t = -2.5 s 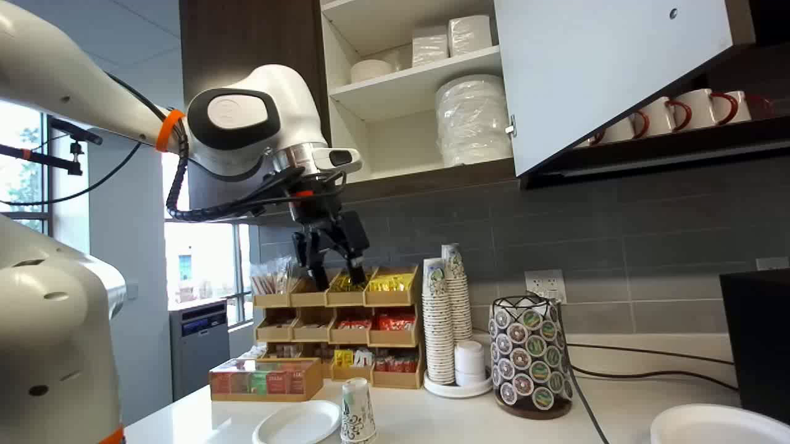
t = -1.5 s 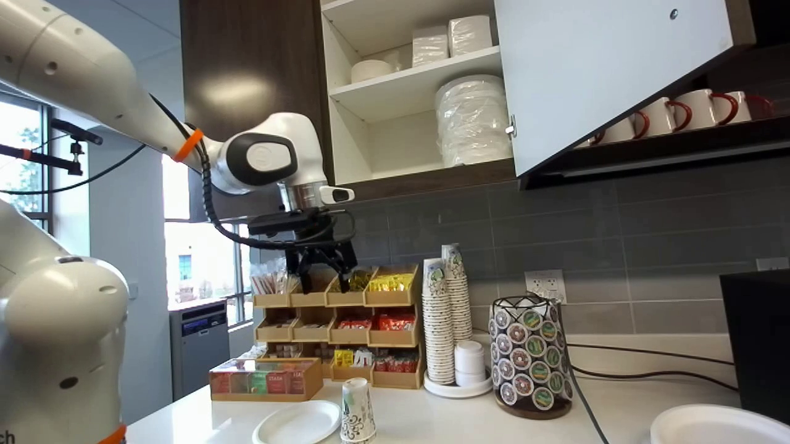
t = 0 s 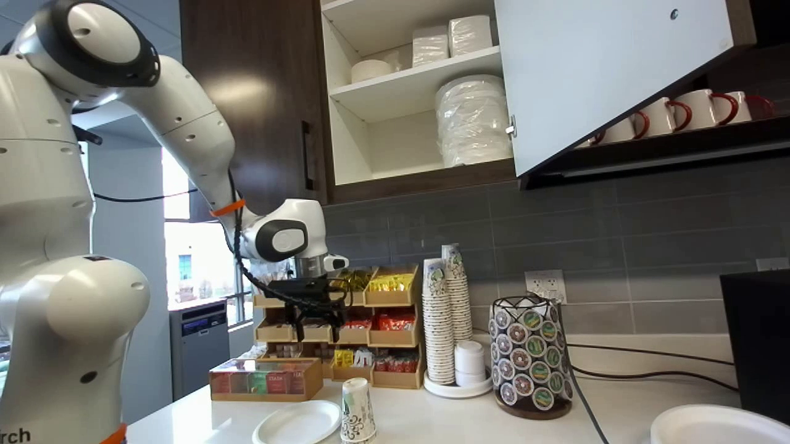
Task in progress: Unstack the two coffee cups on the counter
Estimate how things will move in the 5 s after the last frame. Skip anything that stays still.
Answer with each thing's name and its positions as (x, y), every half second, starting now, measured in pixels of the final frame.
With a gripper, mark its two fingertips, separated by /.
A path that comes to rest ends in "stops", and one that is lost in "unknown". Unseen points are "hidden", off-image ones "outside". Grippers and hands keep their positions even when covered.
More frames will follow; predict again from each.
patterned paper coffee cup: (357, 409) (357, 409) (357, 409) (357, 409) (357, 409) (357, 409) (357, 409) (359, 409) (362, 407) (365, 401) (368, 396)
patterned paper coffee cup: (358, 414) (358, 414) (358, 414) (358, 414) (358, 414) (358, 414) (358, 414) (360, 414) (363, 412) (366, 408) (369, 403)
gripper: (335, 341)/(303, 340) (345, 367)/(313, 366) (358, 374)/(326, 373) (368, 379)/(337, 378) (371, 382)/(340, 381) (371, 383)/(340, 383) (371, 383)/(343, 383) (370, 384)/(349, 384) (372, 381)/(352, 381) (375, 373)/(355, 375) (376, 366)/(356, 368)

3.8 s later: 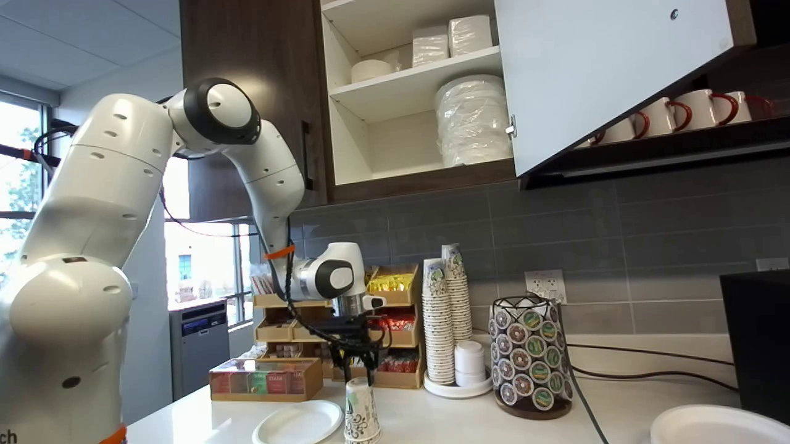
patterned paper coffee cup: (360, 409) (364, 404) (367, 398) (368, 392) (368, 390) (374, 359) (380, 343) (391, 351) (410, 383) (423, 404) (427, 415)
gripper: (371, 383)/(350, 383) (374, 376)/(354, 376) (375, 369)/(355, 371) (377, 364)/(357, 366) (376, 364)/(356, 366) (380, 336)/(360, 339) (388, 311)/(369, 314) (396, 319)/(378, 321) (416, 364)/(398, 361) (434, 374)/(412, 373) (436, 387)/(413, 386)

